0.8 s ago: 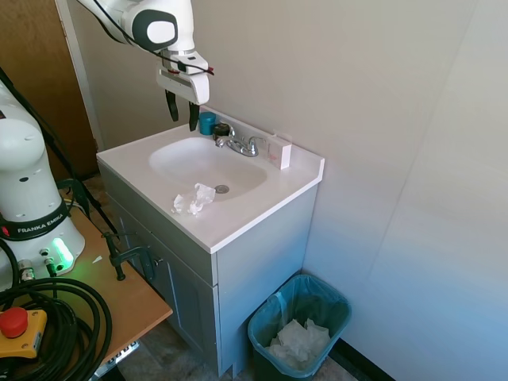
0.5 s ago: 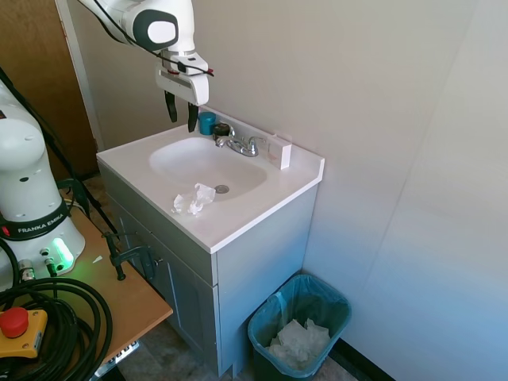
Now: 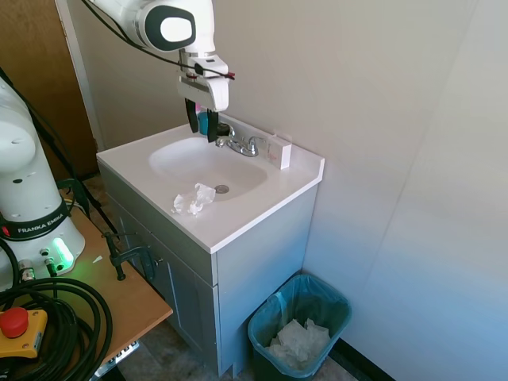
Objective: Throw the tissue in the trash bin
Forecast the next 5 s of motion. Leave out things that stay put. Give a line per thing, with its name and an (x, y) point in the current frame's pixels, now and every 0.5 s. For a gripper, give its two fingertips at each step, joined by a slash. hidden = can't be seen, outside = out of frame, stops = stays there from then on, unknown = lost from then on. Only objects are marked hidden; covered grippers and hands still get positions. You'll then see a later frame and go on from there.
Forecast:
crumpled white tissue: (194, 199) (194, 199) (194, 199) (191, 200) (193, 201) (202, 201) (242, 197) (282, 193) (306, 197) (302, 236) (293, 298)
robot gripper with black fingers: (195, 133)/(211, 142) (190, 173)/(204, 186) (194, 190)/(208, 206) (195, 190)/(206, 205) (199, 193)/(205, 202) (210, 195)/(212, 199) (252, 192)/(254, 196) (293, 189)/(296, 192) (317, 193)/(319, 196) (315, 203)/(317, 208) (313, 200)/(317, 210)

